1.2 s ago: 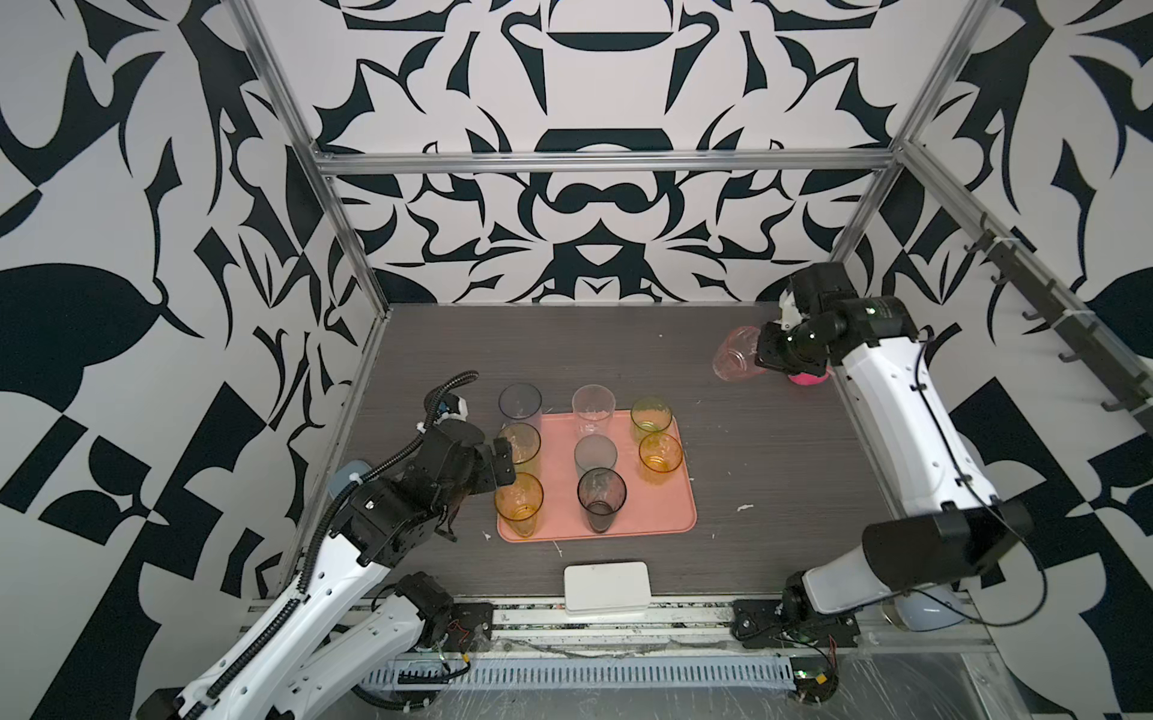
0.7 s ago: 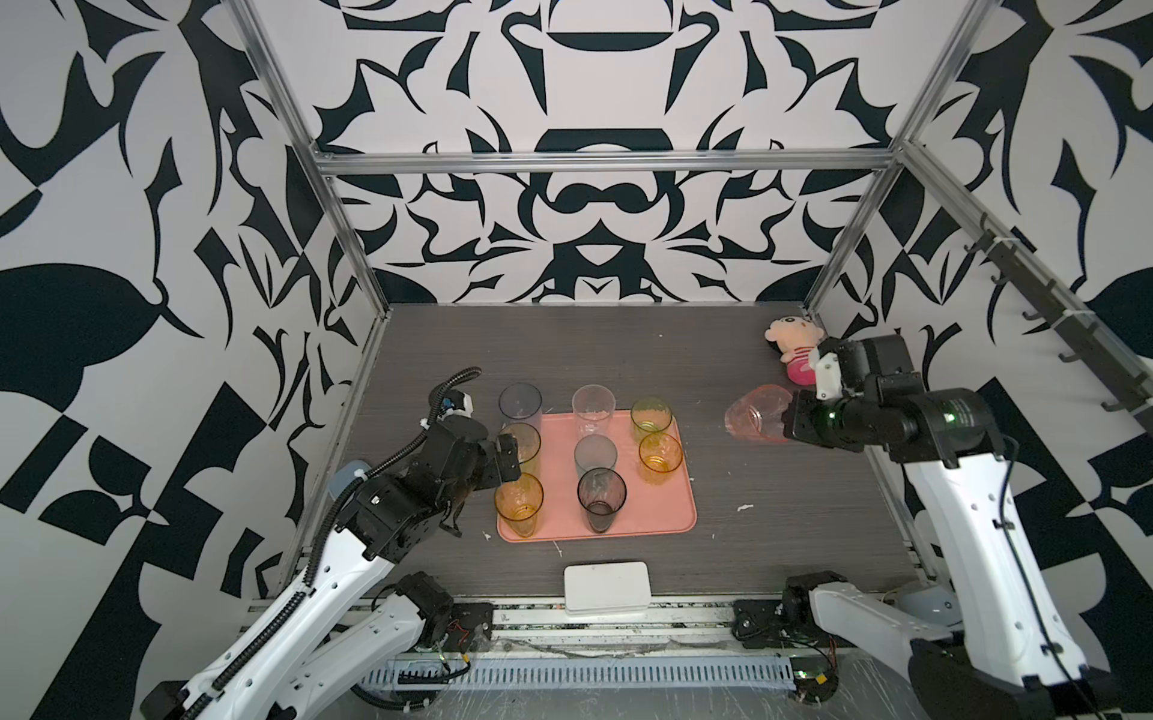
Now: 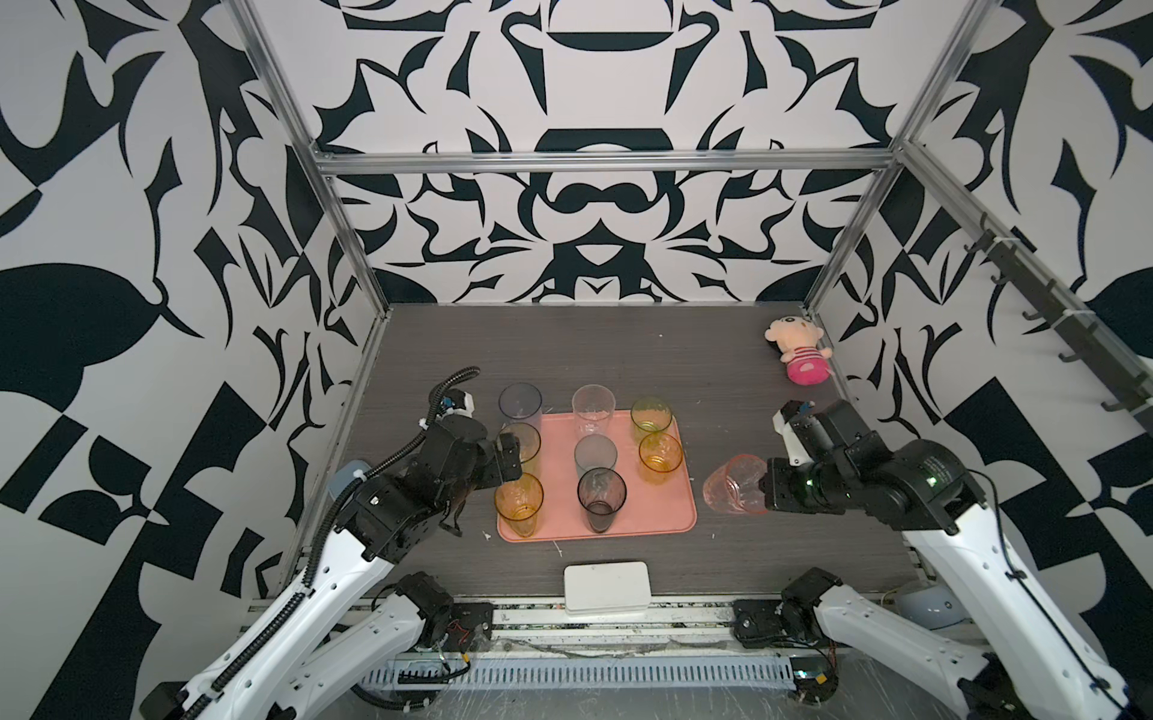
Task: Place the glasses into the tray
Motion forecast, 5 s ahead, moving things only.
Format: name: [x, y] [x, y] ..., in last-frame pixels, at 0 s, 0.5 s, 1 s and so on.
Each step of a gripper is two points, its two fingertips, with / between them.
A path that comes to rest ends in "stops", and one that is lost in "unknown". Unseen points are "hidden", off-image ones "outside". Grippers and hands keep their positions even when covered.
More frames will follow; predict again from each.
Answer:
pink translucent glass: [737, 486] [722, 517] [697, 520] [676, 512] [672, 505] stops
robot's left gripper: [466, 451]/[518, 442] [468, 451]/[519, 443] [468, 451]/[519, 442] [467, 451]/[519, 442] [468, 451]/[519, 442] [467, 452]/[519, 444] [466, 453]/[517, 444] [463, 450]/[516, 441] [433, 420]/[490, 409] [378, 406]/[434, 386] [365, 431]/[413, 408]
robot's right gripper: [763, 489]/[764, 489] [749, 517]/[750, 517] [722, 523]/[722, 523] [696, 511]/[696, 511] [692, 505]/[693, 505] [690, 504]/[690, 504] [684, 504]/[691, 504] [675, 490]/[690, 488] [679, 436]/[705, 432] [717, 393]/[768, 395] [734, 395]/[781, 401]

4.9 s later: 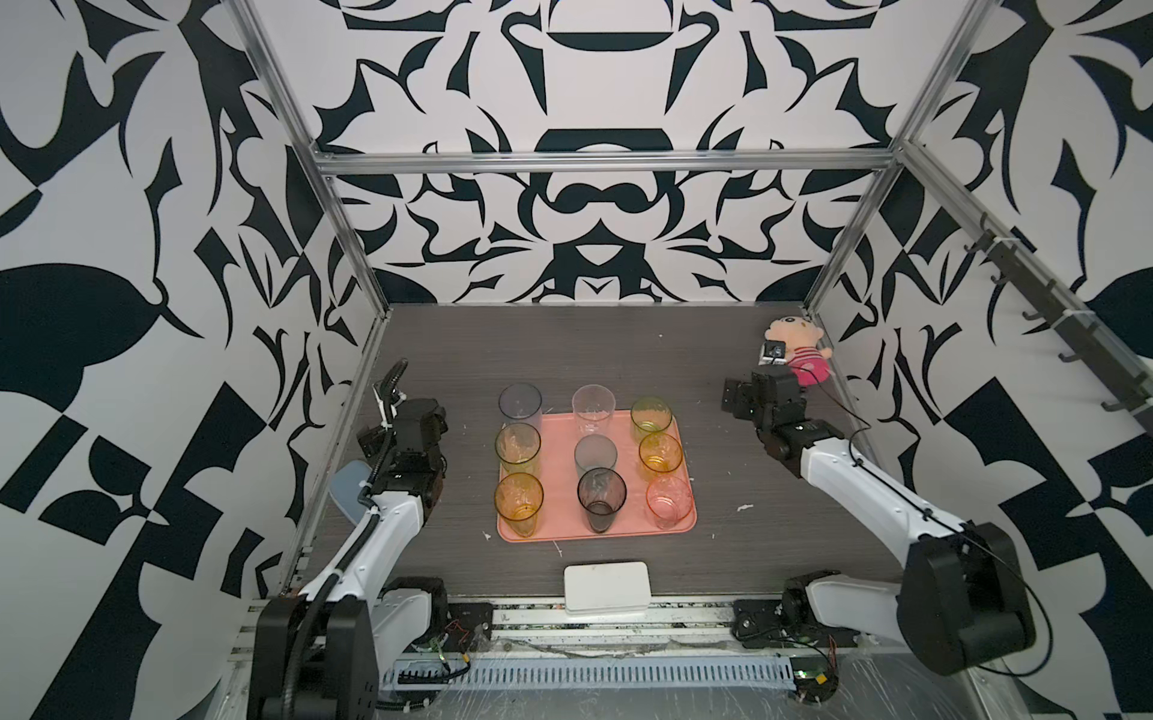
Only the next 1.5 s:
robot's left gripper: [368, 425]/[417, 403] [374, 426]/[420, 404] [397, 420]/[442, 404] [402, 417]/[446, 402]
robot's right gripper: [733, 384]/[782, 390] [734, 406]/[781, 410] [729, 413]/[775, 413] [727, 415]/[772, 416]

